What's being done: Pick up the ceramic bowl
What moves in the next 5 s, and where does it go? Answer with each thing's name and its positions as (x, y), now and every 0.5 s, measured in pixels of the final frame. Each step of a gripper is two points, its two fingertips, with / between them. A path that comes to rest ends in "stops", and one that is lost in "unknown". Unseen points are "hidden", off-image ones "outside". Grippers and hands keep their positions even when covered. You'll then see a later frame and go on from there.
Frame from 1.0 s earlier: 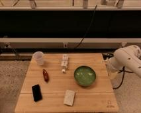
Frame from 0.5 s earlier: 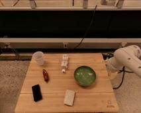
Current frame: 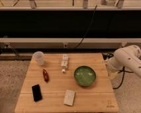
robot's right gripper: (110, 78)/(103, 63) (110, 78)/(103, 63) (107, 79)/(99, 65) (105, 81)/(96, 67) (103, 82)/(93, 69) (101, 83)/(91, 71) (100, 84)/(90, 73) (100, 85)/(89, 74) (99, 86)/(89, 75) stops

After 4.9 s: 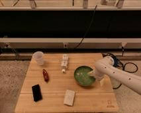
green ceramic bowl: (85, 76) (85, 76) (85, 76) (85, 76) (85, 76) (85, 76) (85, 76) (85, 76) (87, 75) (87, 73) (87, 71)
robot's right gripper: (100, 86)/(88, 75) (100, 86)/(88, 76) (100, 86)/(88, 76) (100, 86)/(88, 76) (100, 86)/(89, 77) (101, 87)/(89, 77) (100, 87)/(90, 79) (99, 85)/(92, 80) (96, 82)/(95, 81) (96, 78)/(96, 77) (97, 75)/(96, 74)

